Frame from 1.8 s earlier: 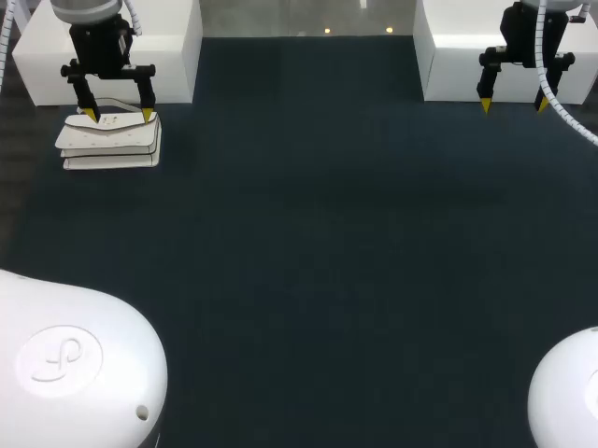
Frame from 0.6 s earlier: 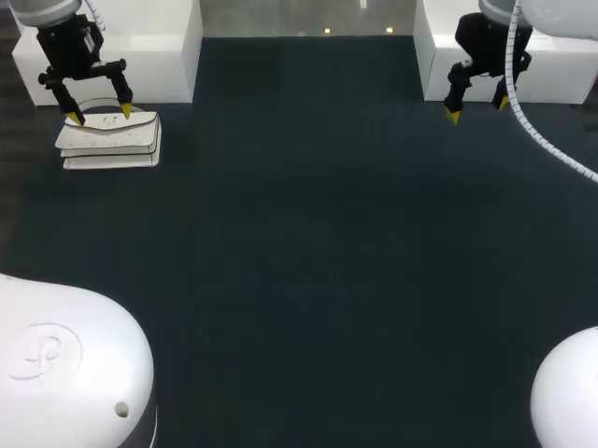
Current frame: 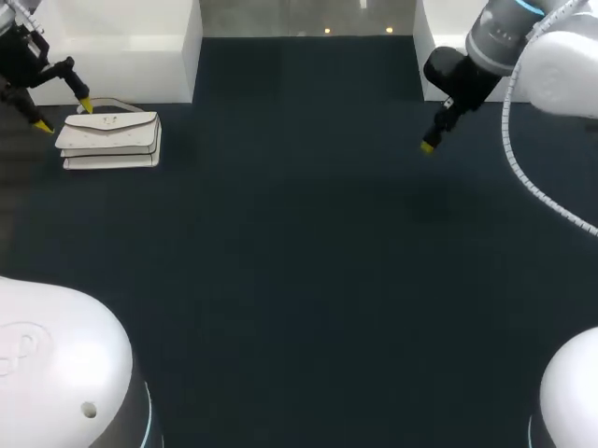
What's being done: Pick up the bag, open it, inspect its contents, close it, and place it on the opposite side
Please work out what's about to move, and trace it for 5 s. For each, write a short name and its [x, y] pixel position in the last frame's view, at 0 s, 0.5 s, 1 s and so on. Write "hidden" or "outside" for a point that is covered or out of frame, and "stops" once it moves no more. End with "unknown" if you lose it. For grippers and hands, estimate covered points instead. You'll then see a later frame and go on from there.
robot's left gripper: [67, 115] [55, 119] [55, 116] [54, 113] [48, 113] [47, 129] [50, 131] [56, 123] [77, 109] [94, 101] [60, 97]
robot's right gripper: [441, 131] [421, 141] [418, 143] [392, 150] [386, 148] stops

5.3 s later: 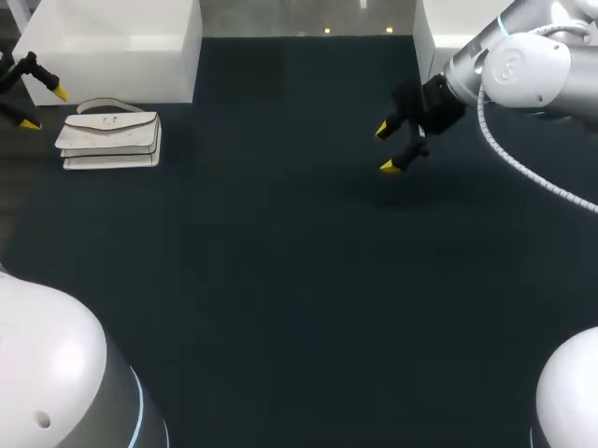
white handbag: [109, 138] [109, 138] [109, 138] [109, 138] [119, 139] [139, 143] [166, 150] [184, 154] [194, 156] [212, 163] [215, 166]
robot's left gripper: [47, 109] [39, 126] [49, 132] [57, 135] [64, 134] [101, 136] [134, 138] [133, 138] [144, 141] [166, 149] [165, 150]

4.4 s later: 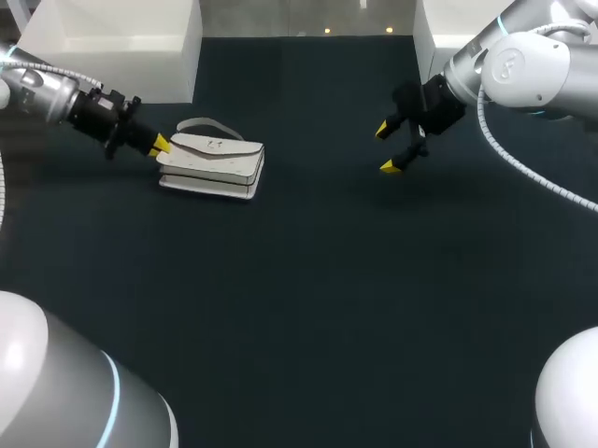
white handbag: [211, 162] [215, 165] [218, 168] [223, 170] [229, 170] [251, 169] [275, 168] [290, 166] [298, 164] [302, 163] [304, 163]
robot's left gripper: [163, 149] [169, 153] [164, 151] [171, 155] [180, 154] [210, 166] [230, 162] [246, 158] [253, 155] [258, 156] [259, 153]

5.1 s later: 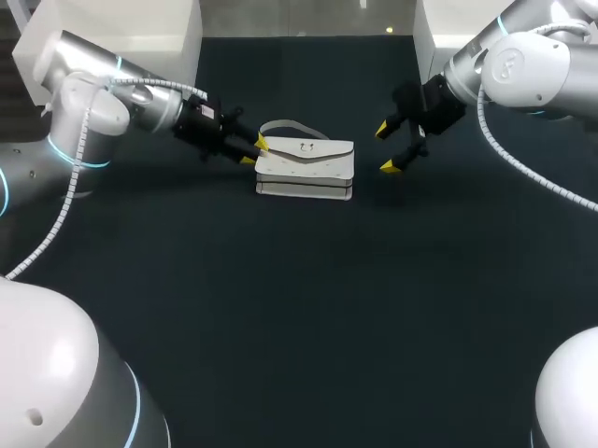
robot's left gripper: [257, 151] [231, 136] [213, 115] [213, 112] [224, 105] [229, 109] [227, 108] [239, 117] [242, 120] stops
robot's right gripper: [385, 149] [381, 138] [368, 135] [366, 138] [362, 135] [353, 153] [348, 163] [345, 168] [341, 168] stops

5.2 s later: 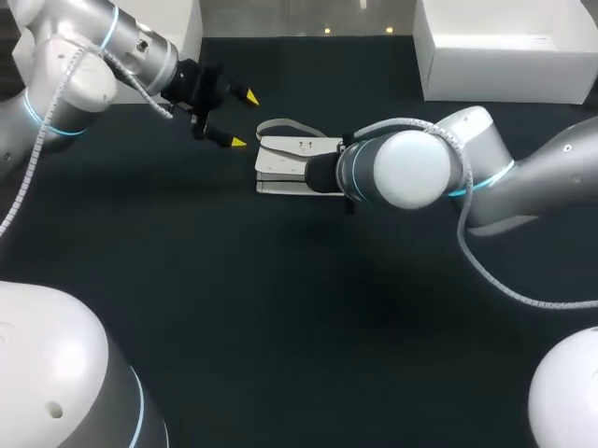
robot's left gripper: [245, 121] [256, 126] [267, 139] [274, 140] [275, 125] [272, 117] [274, 137] [281, 141] [285, 139] [284, 127] [277, 112]

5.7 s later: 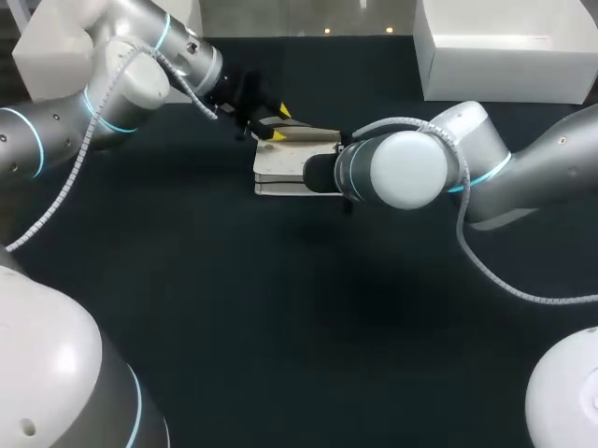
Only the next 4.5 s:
white handbag: [302, 160] [302, 159] [302, 157] [302, 153] [302, 149] [301, 139] [300, 128] stops
robot's left gripper: [282, 124] [288, 125] [289, 122] [290, 119] [288, 113] [288, 102] [287, 86] [282, 73] [278, 74] [281, 79]
robot's right gripper: [336, 170] [336, 170] [336, 170] [336, 170] [336, 170] [336, 168] [337, 144] [338, 124] [337, 110] [336, 99]

